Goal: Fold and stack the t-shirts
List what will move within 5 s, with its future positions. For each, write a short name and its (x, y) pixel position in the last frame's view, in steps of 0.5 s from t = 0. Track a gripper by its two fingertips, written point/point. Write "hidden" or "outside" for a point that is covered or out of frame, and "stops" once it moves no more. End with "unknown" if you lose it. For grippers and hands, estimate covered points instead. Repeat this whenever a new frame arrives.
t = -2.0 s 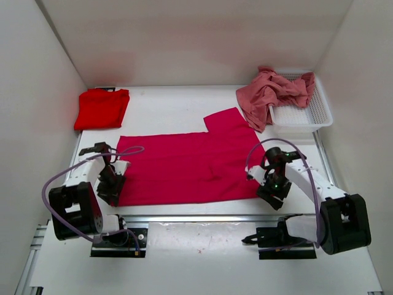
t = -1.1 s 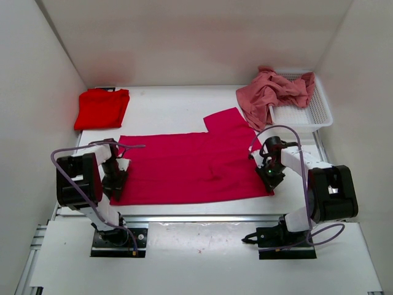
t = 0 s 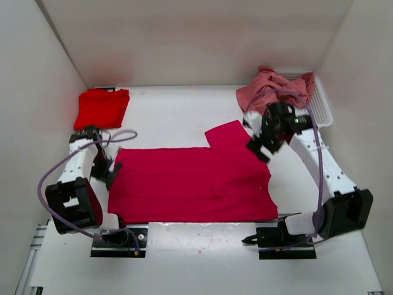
crimson t-shirt: (198, 181) (198, 181) (198, 181) (198, 181) (198, 181) (198, 181) (198, 182) (198, 182) (198, 181) (195, 185) (194, 195)
left gripper: (94, 182)/(109, 190) (104, 146)/(123, 149) (108, 146)/(127, 149) (115, 149)/(132, 153) (118, 150)/(129, 152) (123, 153)/(126, 154) (124, 157)/(126, 158) (126, 157)/(128, 157) (125, 155)/(127, 155) (114, 156)/(116, 156) (114, 182)/(117, 183)
right gripper: (248, 146)/(267, 162) (235, 115)/(254, 110) (225, 123)/(244, 117) (227, 124)/(243, 118) (231, 125)/(246, 119) (235, 130)/(253, 125) (239, 140)/(254, 135) (232, 132)/(246, 129) (234, 131)/(239, 130) (247, 150)/(250, 150) (252, 180)/(255, 179)

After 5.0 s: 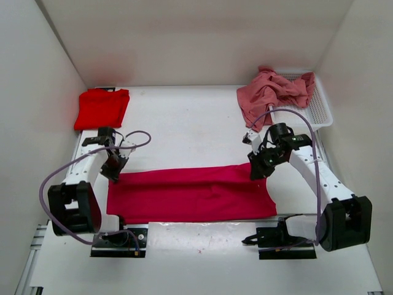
crimson t-shirt: (194, 195) (195, 196) (195, 196) (196, 195) (196, 195) (196, 196) (196, 196) (196, 196) (196, 196) (196, 196) (200, 166)
left gripper: (114, 182)/(117, 183) (115, 192)/(118, 192) (110, 189)/(117, 195) (101, 185)/(117, 191) (100, 189)/(117, 194) (100, 189)/(117, 193) (102, 183)/(118, 187) (104, 182)/(120, 186) (106, 181)/(122, 185) (118, 180)/(122, 181) (116, 151)/(130, 155)
right gripper: (252, 179)/(255, 179) (252, 189)/(256, 187) (251, 189)/(264, 187) (230, 175)/(239, 172) (224, 176)/(232, 174) (227, 180)/(231, 179) (230, 185)/(235, 184) (244, 174)/(254, 171) (258, 163)/(272, 160) (258, 168)/(263, 167) (259, 142)/(270, 140)

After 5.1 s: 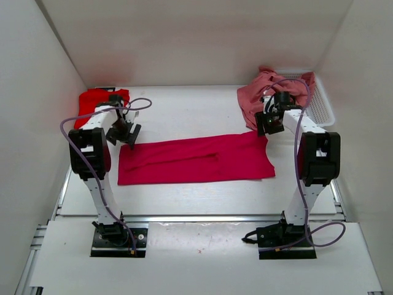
crimson t-shirt: (200, 160) (200, 160) (200, 160) (200, 160) (200, 160) (200, 160) (199, 160) (198, 159) (194, 157) (192, 154) (193, 154)
left gripper: (115, 145)/(132, 149) (120, 155)/(133, 163) (122, 159)/(131, 165) (125, 164)/(130, 166) (126, 161)/(131, 162) (126, 162)/(131, 163) (125, 164)/(130, 167) (125, 166)/(131, 168) (128, 160)/(133, 162) (130, 148)/(133, 149) (129, 152)/(133, 153)
right gripper: (259, 136)/(272, 134) (260, 142)/(272, 138) (257, 156)/(270, 152) (254, 170)/(268, 165) (256, 179)/(267, 177) (258, 179)/(265, 178) (258, 176)/(261, 175) (256, 169)/(260, 169) (255, 160)/(259, 159) (256, 155)/(259, 155) (256, 164)/(265, 164)

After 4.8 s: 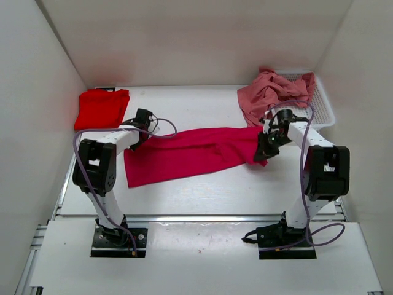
crimson t-shirt: (193, 153) (194, 154) (194, 154) (200, 157) (206, 160) (211, 162) (211, 162) (209, 161) (207, 161) (190, 161) (174, 160)
left gripper: (131, 150)/(134, 151) (127, 157)/(131, 158) (122, 176)/(127, 178) (122, 171)/(126, 174) (122, 161)/(126, 164) (123, 155)/(128, 158) (127, 157)/(131, 159) (131, 153)/(136, 155) (137, 148)/(141, 149) (126, 164)/(129, 166) (118, 181)/(121, 183)
right gripper: (255, 162)/(259, 161) (259, 166)/(271, 166) (264, 165)/(273, 166) (271, 167)/(281, 169) (277, 170)/(290, 172) (281, 172)/(294, 174) (278, 173)/(289, 175) (277, 173)/(285, 174) (277, 173)/(281, 173) (258, 149)/(261, 149) (235, 123)/(239, 122)

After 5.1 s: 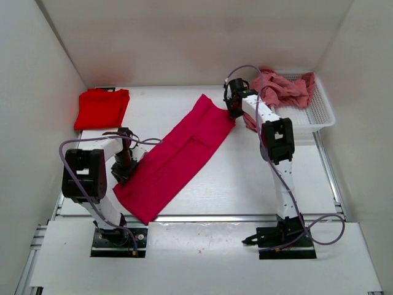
crimson t-shirt: (173, 159) (174, 157) (174, 156) (174, 156) (175, 156) (177, 157) (185, 158) (193, 159) stops
left gripper: (120, 183)/(123, 184) (118, 180)/(128, 184) (113, 177)/(127, 181) (108, 179)/(125, 181) (109, 179)/(126, 181) (113, 178)/(129, 182) (126, 169)/(140, 177) (138, 158)/(151, 169) (154, 138)/(167, 146) (171, 120)/(184, 125) (188, 107)/(199, 111)
right gripper: (232, 119)/(235, 118) (228, 123)/(238, 120) (211, 147)/(225, 142) (175, 189)/(189, 179) (171, 195)/(180, 189) (175, 195)/(178, 194) (193, 177)/(203, 173) (211, 152)/(226, 147) (218, 140)/(233, 136) (224, 148)/(238, 143) (228, 152)/(242, 147)

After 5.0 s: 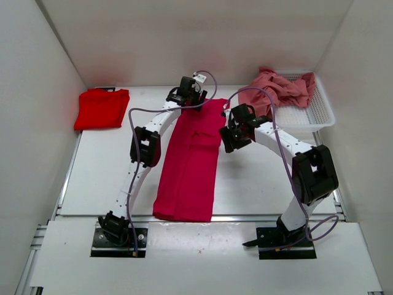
left gripper: (188, 108)/(200, 111) (182, 104)/(194, 107) (180, 103)/(190, 106) (186, 107)/(190, 109) (182, 106)/(187, 107) (183, 108)/(189, 109) (188, 110)/(191, 111) (177, 107)/(180, 108) (169, 103)/(178, 107) (147, 133)/(162, 140) (138, 169)/(156, 173)
right gripper: (228, 152)/(242, 147) (229, 152)/(243, 147) (230, 152)/(244, 146) (231, 153)/(244, 147) (232, 153)/(246, 148) (233, 154)/(246, 149) (230, 154)/(242, 147) (230, 153)/(241, 146) (227, 155)/(241, 148) (226, 179)/(243, 172) (218, 200)/(236, 193)

